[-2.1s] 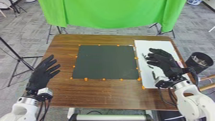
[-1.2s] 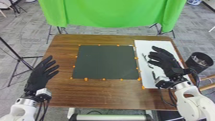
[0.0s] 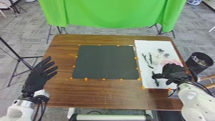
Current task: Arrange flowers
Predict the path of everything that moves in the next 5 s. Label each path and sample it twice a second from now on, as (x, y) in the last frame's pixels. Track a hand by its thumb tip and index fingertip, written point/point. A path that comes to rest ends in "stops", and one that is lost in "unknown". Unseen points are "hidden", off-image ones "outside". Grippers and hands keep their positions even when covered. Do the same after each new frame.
right hand: (152, 77)/(163, 72) (152, 79)/(163, 74) (152, 83)/(161, 77) (152, 82)/(160, 77) (153, 82)/(159, 76) (153, 82)/(159, 76) (153, 81)/(157, 77) (152, 81)/(154, 78) (151, 77)/(154, 75) (150, 71)/(158, 68) (147, 77)/(157, 73)

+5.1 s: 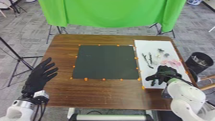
single green leafy sprig: (154, 80) (154, 80) (153, 80) (154, 78) (148, 70) (126, 64) (103, 62) (92, 69) (90, 71) stops
left hand: (51, 58)/(54, 64) (51, 58)/(54, 64) (51, 58)/(55, 64) (51, 58)/(55, 64) (50, 59)/(54, 64) (50, 58)/(53, 64) (51, 57)/(54, 63) (56, 54)/(59, 60) (62, 52)/(65, 57) (66, 51)/(68, 56) (66, 51)/(68, 56)
right hand: (146, 79)/(157, 74) (147, 84)/(155, 79) (148, 83)/(151, 80) (148, 81)/(152, 78) (143, 73)/(147, 70) (122, 67)/(125, 64) (99, 65)/(102, 62) (88, 71)/(91, 68) (86, 74)/(89, 71) stops

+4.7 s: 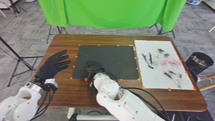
left hand: (66, 51)/(68, 56) (67, 51)/(69, 56) (65, 52)/(67, 58) (60, 54)/(62, 59) (58, 55)/(61, 60) (58, 56)/(61, 62) (57, 57)/(60, 62) (55, 57)/(58, 63) (54, 58)/(57, 64) (52, 59)/(55, 64) (49, 59)/(53, 65)
right hand: (85, 74)/(87, 71) (84, 73)/(87, 71) (82, 74)/(88, 69) (80, 68)/(86, 62) (86, 79)/(79, 69) (89, 84)/(80, 75) (90, 84)/(81, 75) (92, 83)/(83, 75) (94, 83)/(85, 74) (106, 67)/(106, 59) (124, 54)/(131, 48)

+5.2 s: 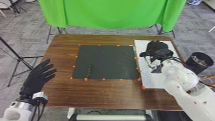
light green branching sprig: hidden (174, 78) (174, 78) (174, 78) (175, 78) (174, 73) (158, 62) (130, 59) (110, 65) (104, 68) (103, 69)
left hand: (49, 59)/(53, 65) (48, 60)/(52, 66) (48, 60)/(51, 66) (48, 60)/(51, 66) (47, 60)/(51, 66) (48, 60)/(51, 66) (48, 61)/(52, 66) (49, 61)/(52, 67) (50, 61)/(53, 67) (52, 61)/(55, 66) (54, 61)/(57, 66)
right hand: (140, 55)/(147, 50) (170, 62)/(183, 57) (173, 77)/(185, 72) (174, 79)/(182, 75) (174, 82)/(179, 78) (173, 77)/(178, 73) (157, 66)/(162, 63) (129, 63)/(134, 60) (109, 69)/(112, 67) (103, 73)/(106, 70) (102, 74)/(105, 71)

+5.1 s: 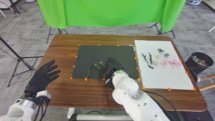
dark forked sprig: (148, 60) (148, 60) hidden hidden hidden (147, 60) (146, 60) (145, 60) hidden hidden (143, 62)
right hand: (101, 75)/(104, 72) (102, 75)/(106, 70) (115, 63)/(123, 58) (128, 54)/(138, 50) (137, 57)/(146, 53) (143, 59)/(151, 55) (142, 58)/(148, 55) (141, 57)/(145, 55) (136, 57)/(141, 54) (128, 57)/(135, 52) (134, 61)/(143, 56)

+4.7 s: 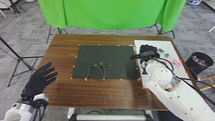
dark forked sprig: (143, 62) (143, 62) (142, 61) (140, 60) (130, 59) (121, 67) (120, 69) stops
right hand: (130, 58)/(140, 53) (136, 63)/(145, 58) (136, 64)/(140, 60) (136, 62)/(139, 59) (127, 62)/(130, 59) (120, 70)/(122, 67) (119, 72)/(122, 69) (119, 72)/(123, 68) (121, 68)/(128, 63) (138, 61)/(146, 53) (156, 59)/(164, 47)

